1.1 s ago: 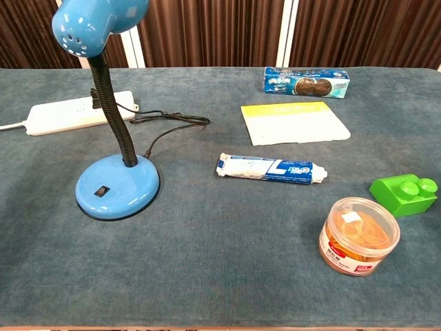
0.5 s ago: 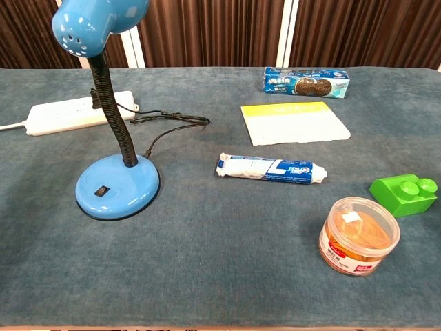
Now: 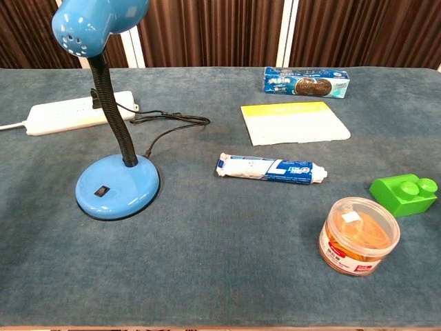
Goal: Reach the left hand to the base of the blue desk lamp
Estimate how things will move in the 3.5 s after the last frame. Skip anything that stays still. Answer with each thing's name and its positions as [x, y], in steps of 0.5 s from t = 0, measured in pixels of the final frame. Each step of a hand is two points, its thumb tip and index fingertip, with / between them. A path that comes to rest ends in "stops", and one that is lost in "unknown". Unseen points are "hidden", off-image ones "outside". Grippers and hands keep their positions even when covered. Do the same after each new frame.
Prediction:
left robot hand: outside outside [1, 181]/[48, 147] [46, 198]/[89, 168] [61, 208]/[102, 179] [64, 214]/[105, 185] [63, 217]/[105, 189] [64, 219]/[106, 190]

